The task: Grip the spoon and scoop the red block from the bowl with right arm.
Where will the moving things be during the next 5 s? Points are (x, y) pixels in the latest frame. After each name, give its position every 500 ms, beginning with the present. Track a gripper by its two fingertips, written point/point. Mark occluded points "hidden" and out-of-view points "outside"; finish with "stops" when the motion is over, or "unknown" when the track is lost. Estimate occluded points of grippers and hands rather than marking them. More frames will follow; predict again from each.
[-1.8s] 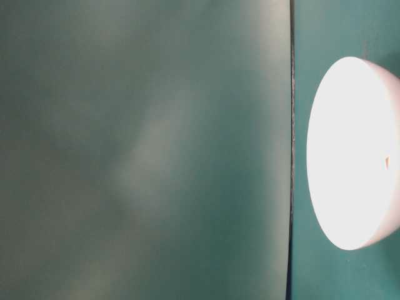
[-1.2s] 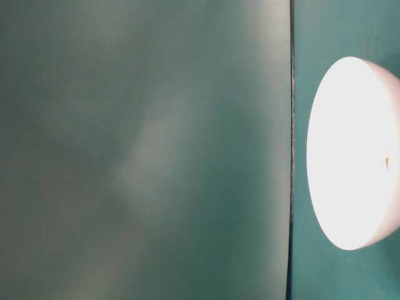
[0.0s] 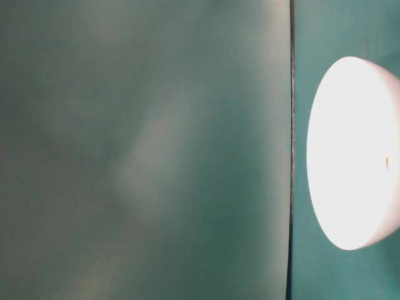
pink-red plastic spoon: hidden hidden hidden hidden hidden hidden (305, 28) (293, 45) (289, 63) (373, 24) hidden

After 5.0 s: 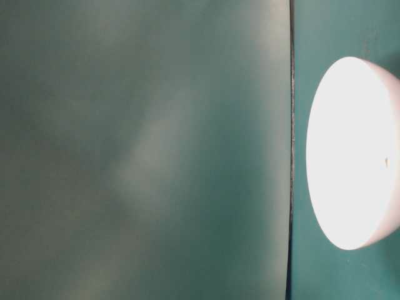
pink-red plastic spoon: hidden hidden hidden hidden hidden hidden hidden hidden hidden (312, 24) (211, 71)

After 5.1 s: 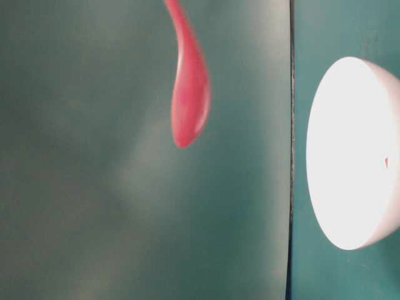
pink-red plastic spoon: (189, 81) (267, 121) (331, 104) (356, 98) (352, 135) (345, 154) (333, 159) (317, 158) (310, 156) (313, 161) (318, 157)
small red block: (392, 164) (392, 164) (392, 164) (392, 164) (375, 191) (362, 204) (348, 209) (331, 212) (325, 213) (324, 207) (331, 202)
robot's right gripper: outside (222, 80)/(244, 82) (284, 82)/(290, 77) (318, 82)/(312, 80) (316, 120)/(309, 114) (305, 140)/(298, 131) (300, 148)/(294, 138) (277, 142)/(274, 132) (275, 136)/(272, 127) (279, 140)/(276, 130) (290, 133)/(285, 125)

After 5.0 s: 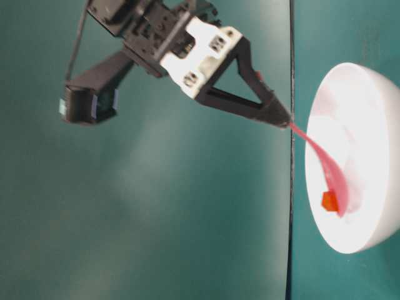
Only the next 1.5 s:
pink-red plastic spoon: (319, 157) (264, 142) (210, 127) (156, 112)
small red block: (331, 201) (274, 186) (216, 170) (159, 154)
robot's right gripper: (287, 132)/(282, 124) (164, 79)/(173, 85) (105, 41)/(120, 54) (116, 46)/(129, 59)

